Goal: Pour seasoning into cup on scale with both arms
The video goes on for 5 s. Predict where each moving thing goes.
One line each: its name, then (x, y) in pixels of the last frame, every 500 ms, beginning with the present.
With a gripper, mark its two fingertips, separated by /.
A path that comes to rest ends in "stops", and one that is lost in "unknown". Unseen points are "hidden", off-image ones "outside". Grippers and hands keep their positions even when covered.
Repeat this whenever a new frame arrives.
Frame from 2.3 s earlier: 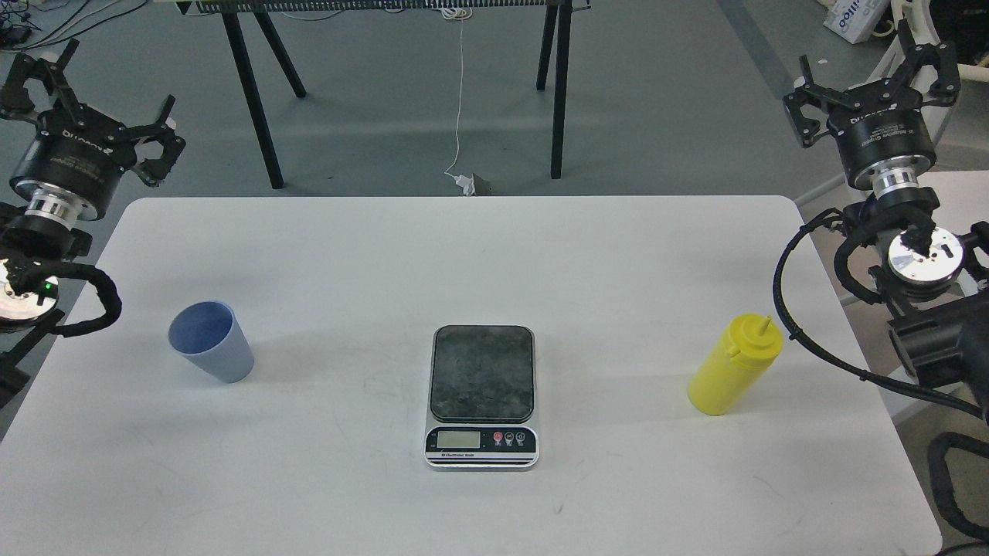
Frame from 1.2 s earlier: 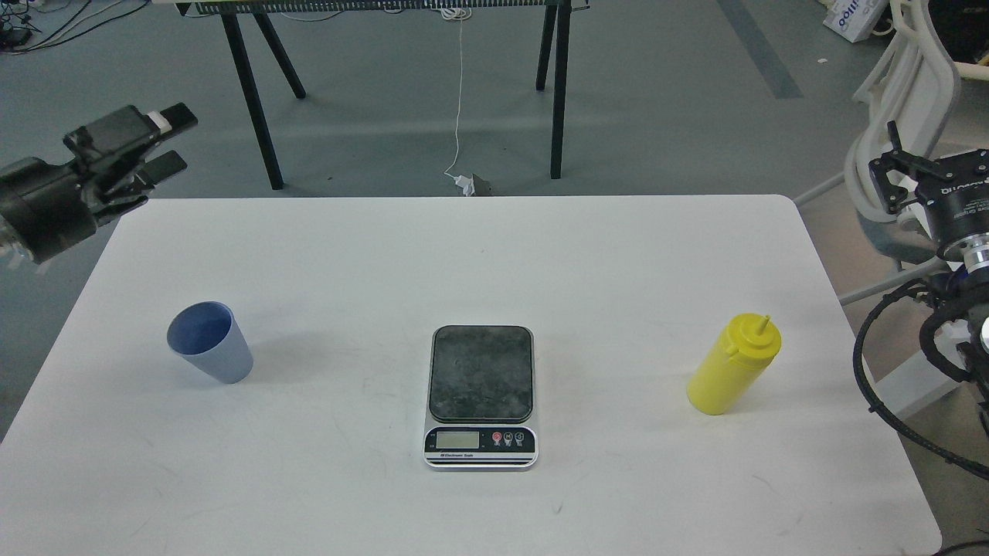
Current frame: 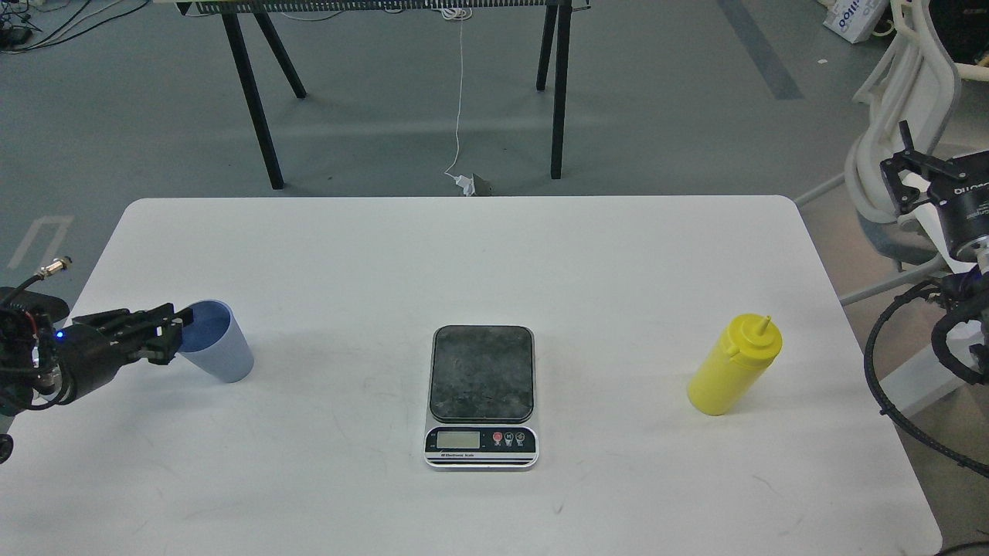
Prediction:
blue plastic cup: (210, 341) (257, 276) (400, 286) (470, 337) (491, 354) stops
robot's left gripper: (185, 313)/(180, 312) (213, 253)/(210, 252) (419, 240)/(418, 238) (463, 321)/(462, 318) (499, 325)/(494, 317) (507, 316)/(474, 269) (471, 43)/(459, 100) outside/(320, 4) outside/(274, 7) outside/(257, 7) outside/(243, 9)
robot's right gripper: outside/(912, 119) outside/(914, 131) outside/(959, 135) outside/(981, 148) outside/(982, 148) outside/(978, 165) (975, 310)/(886, 327) (840, 406)/(769, 426) (787, 360)/(719, 377) (787, 371)/(721, 383) (784, 344)/(720, 355)

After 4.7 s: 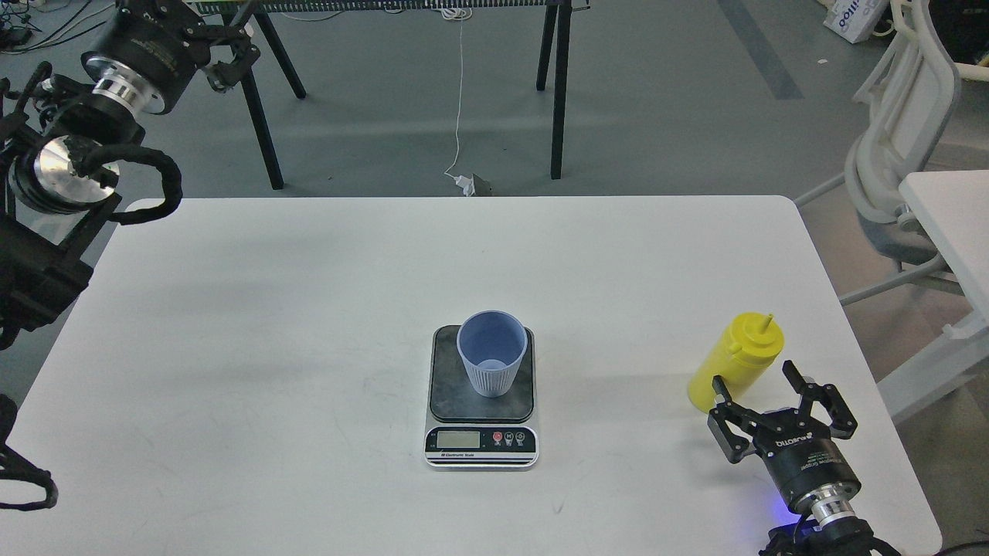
yellow squeeze bottle: (736, 363) (737, 344) (740, 340) (736, 340) (692, 204) (563, 165) (534, 171) (506, 178) (498, 192) (576, 144) (711, 188)
robot's left gripper: outside/(244, 2) outside/(243, 10) outside/(238, 5) outside outside outside outside outside outside outside outside
robot's right gripper: (787, 362)/(722, 374) (776, 332)/(713, 343) (763, 314)/(710, 322) (743, 315)/(710, 321) (703, 148)/(671, 172) (524, 138)/(525, 163) (499, 145)/(515, 153) (475, 205)/(492, 201) (456, 229)/(473, 224) (535, 128)/(546, 142) (701, 159)/(687, 182)

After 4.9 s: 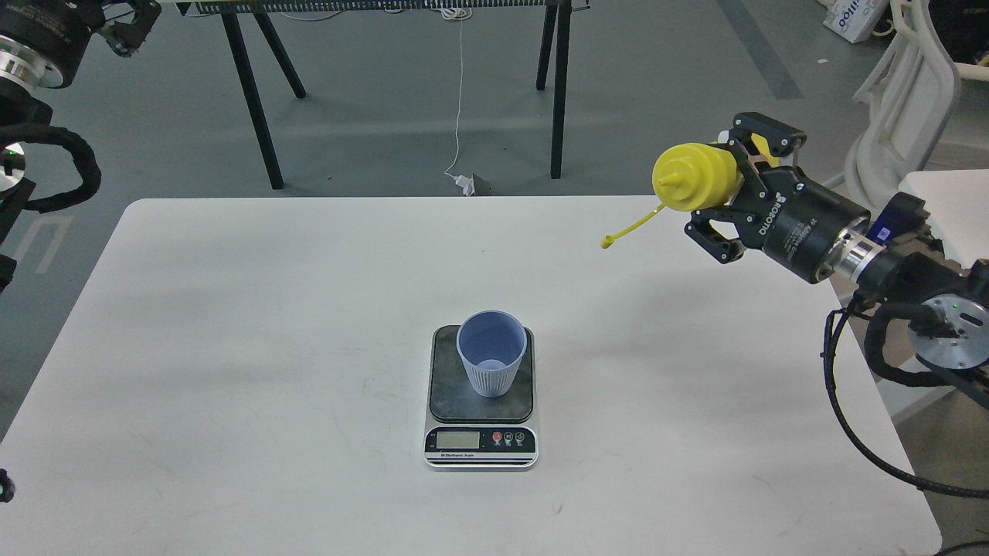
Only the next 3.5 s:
yellow squeeze bottle: (709, 171) (719, 267) (752, 333) (750, 343) (736, 347) (742, 370) stops
robot's left gripper: outside outside outside outside outside outside outside outside/(160, 32)
robot's right gripper: (684, 140)/(674, 164) (708, 239)/(688, 253) (766, 329)/(744, 338) (748, 316)/(725, 324) (755, 316)/(703, 335) (772, 363)/(711, 386) (866, 392)/(798, 417) (984, 158)/(896, 196)

